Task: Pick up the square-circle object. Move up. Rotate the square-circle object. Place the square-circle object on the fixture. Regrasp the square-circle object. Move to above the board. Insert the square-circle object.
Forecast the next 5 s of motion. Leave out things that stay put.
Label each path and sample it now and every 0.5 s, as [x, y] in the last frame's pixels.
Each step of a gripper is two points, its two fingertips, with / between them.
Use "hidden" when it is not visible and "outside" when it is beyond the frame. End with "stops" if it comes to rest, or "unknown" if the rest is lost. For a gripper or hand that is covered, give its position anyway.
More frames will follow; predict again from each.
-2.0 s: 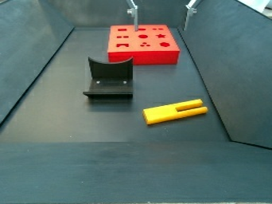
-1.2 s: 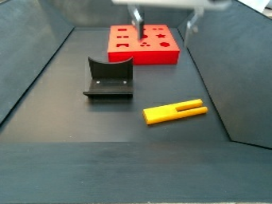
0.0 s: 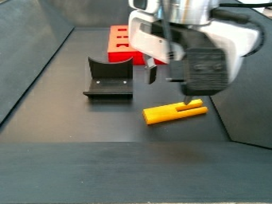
yellow two-pronged square-circle piece: [174, 112] [174, 112] [174, 112] [174, 112] [174, 112] [174, 111] [175, 110] [175, 109] [176, 105] [182, 89] [191, 68]
gripper: [153, 83]/[185, 100] [143, 90]/[167, 110] [147, 92]/[164, 115] [151, 97]/[162, 121] [154, 102]/[162, 128] [154, 105]/[162, 130] [156, 111]/[160, 122] [155, 109]/[159, 120] [155, 105]/[160, 116] [160, 90]/[164, 101] [171, 63]/[176, 72]

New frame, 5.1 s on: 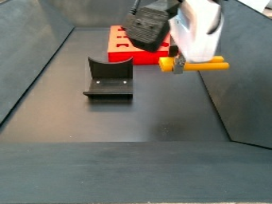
yellow two-pronged square-circle piece: [193, 64] [194, 70] [193, 74] [191, 78] [188, 81] [181, 82] [179, 90] [177, 101] [175, 107] [175, 110] [175, 111]
gripper: [172, 62]/[176, 71] [174, 64]/[173, 73] [176, 65]/[170, 72] [179, 66]/[168, 71] [180, 67]/[166, 70] [181, 68]/[165, 69] [180, 78]/[165, 78] [178, 89]/[163, 89] [176, 95]/[162, 96] [175, 97]/[161, 98] [184, 89]/[153, 91]

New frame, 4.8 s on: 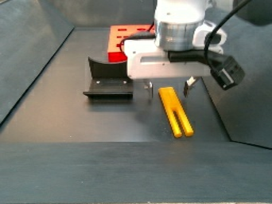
gripper: [183, 95]/[153, 96] [187, 81]/[154, 82] [190, 65]/[156, 68] [187, 66]/[158, 75] [182, 63]/[163, 78] [177, 62]/[169, 80] [171, 61]/[176, 81] [166, 62]/[182, 81] [161, 63]/[187, 79] [158, 66]/[190, 76] [156, 69]/[191, 73]

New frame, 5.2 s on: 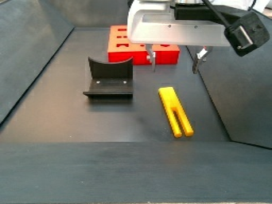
yellow two-pronged square-circle piece: [175, 111] [175, 111] [175, 111] [174, 110] [173, 106] [176, 93] [179, 78] [183, 59] [178, 38] [153, 24] [133, 23]
gripper: [156, 70]/[191, 71] [156, 78]/[190, 78] [155, 89]/[187, 89] [154, 96]/[185, 96] [162, 94]/[176, 94] [164, 80]/[179, 80] [165, 65]/[181, 65] [168, 46]/[186, 47] [161, 27]/[179, 27] [140, 16]/[155, 17] [123, 15]/[139, 16]

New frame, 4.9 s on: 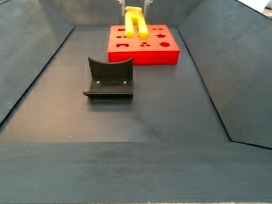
yellow two-pronged square-circle piece: [135, 22] [123, 26] [114, 28] [113, 27] [114, 27] [114, 49] [114, 54] [113, 60] [113, 65] stops
gripper: [126, 15]/[141, 16] [114, 16]/[130, 17] [105, 15]/[121, 15] [104, 13]/[119, 13] [105, 11]/[120, 10] [106, 31]/[120, 31] [107, 50]/[120, 50] [96, 40]/[127, 40] [92, 15]/[126, 14] [107, 13]/[142, 12] [126, 13]/[160, 12]

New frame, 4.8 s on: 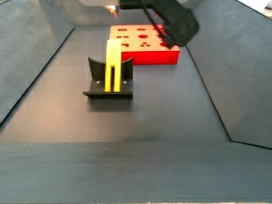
gripper: [118, 13]/[153, 12] [139, 24]/[170, 26] [141, 38]/[168, 43] [143, 41]/[164, 47] [145, 42]/[160, 48] [148, 44]/[154, 47] [145, 44]/[147, 45] [134, 45]/[134, 46] [126, 45]/[123, 46] [119, 45]/[116, 46] [115, 45]/[110, 46]

